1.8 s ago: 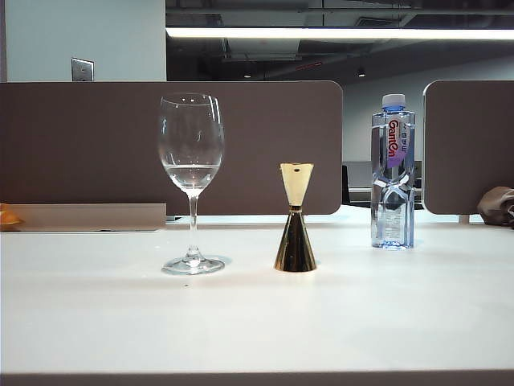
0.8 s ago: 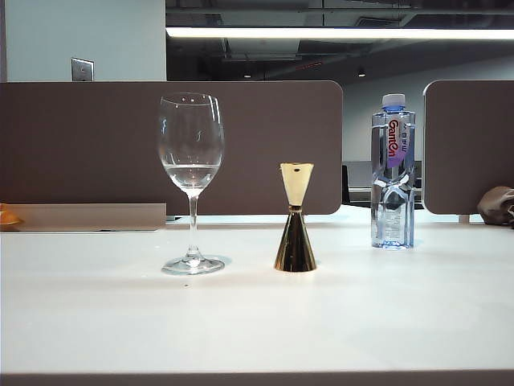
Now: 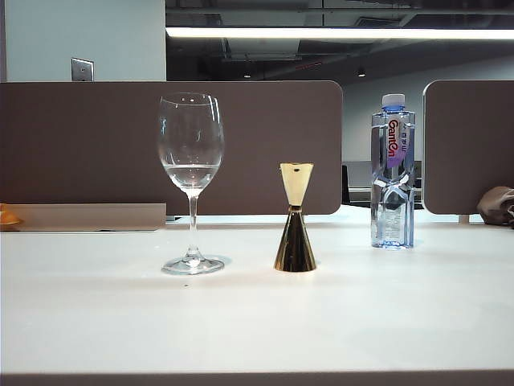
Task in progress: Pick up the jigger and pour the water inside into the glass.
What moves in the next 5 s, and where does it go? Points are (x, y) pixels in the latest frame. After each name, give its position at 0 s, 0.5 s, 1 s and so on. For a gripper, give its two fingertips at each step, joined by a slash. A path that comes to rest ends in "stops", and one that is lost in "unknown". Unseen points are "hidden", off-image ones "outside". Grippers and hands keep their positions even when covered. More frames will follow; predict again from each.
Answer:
robot's right gripper: outside outside outside outside outside outside outside outside (459, 48)/(461, 49) (369, 113)/(380, 116) (335, 149)/(359, 151)

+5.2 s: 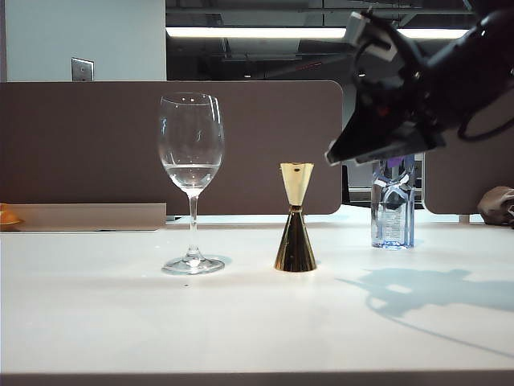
gold metal jigger: (296, 218) (296, 218) (296, 218) (296, 218) (298, 215) (300, 207) (301, 165) (305, 118) (299, 85) (302, 81) (290, 79)
robot's right gripper: (328, 160)/(354, 161) (305, 185)/(334, 186) (286, 198)/(315, 199) (280, 210)/(308, 210) (280, 210)/(291, 211) (281, 208)/(290, 209) (283, 162)/(292, 164) (285, 113)/(294, 115) (281, 87)/(290, 89) (284, 81)/(292, 82) (270, 82)/(278, 82)

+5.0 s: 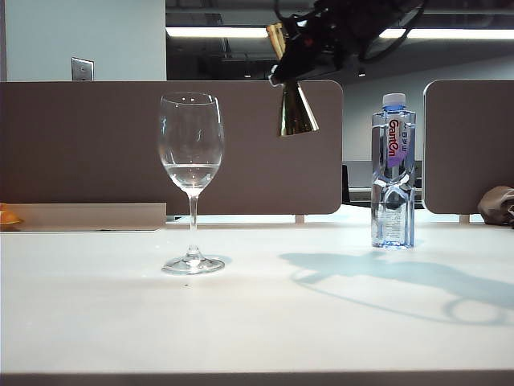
gold metal jigger: (291, 79) (279, 75) (283, 78) (273, 78) (263, 79) (258, 82) (240, 81) (246, 90) (248, 90) (251, 89) (249, 83)
robot's right gripper: (272, 81)/(281, 81) (258, 73)/(266, 73) (265, 88)/(273, 86) (261, 85)/(269, 82) (246, 85)/(254, 81) (241, 91)/(248, 85) (222, 91)/(229, 84) (230, 98)/(235, 90) (233, 101)/(236, 92) (237, 101)/(238, 91) (238, 96)/(237, 86)

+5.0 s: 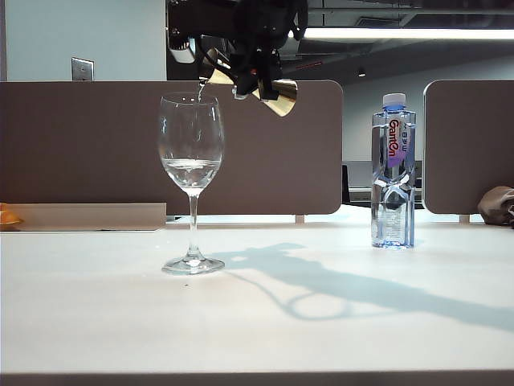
gold metal jigger: (249, 82) (250, 82) (252, 81) (253, 82) (257, 83) (270, 85) (288, 92) (315, 100) (327, 101) (347, 106) (376, 144)
robot's right gripper: (238, 95)/(236, 85) (240, 94)/(238, 84) (241, 94)/(239, 84) (241, 94)/(239, 84) (238, 93)/(242, 84) (253, 91)/(262, 87) (258, 90)/(268, 87) (294, 97)/(305, 95) (306, 94)/(318, 93) (324, 95)/(337, 95) (348, 133)/(362, 133)

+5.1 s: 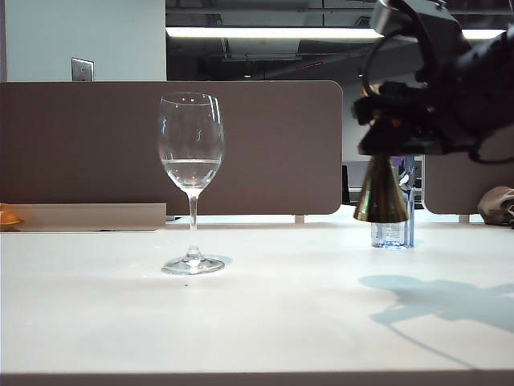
gold metal jigger: (383, 154) (383, 195) (378, 214) (377, 225) stops
robot's right gripper: (360, 147)/(373, 147) (358, 187)/(371, 187) (356, 202)/(369, 202) (354, 211)/(371, 210) (346, 191)/(386, 191) (385, 167)/(427, 168) (488, 107)/(490, 107) outside outside outside outside

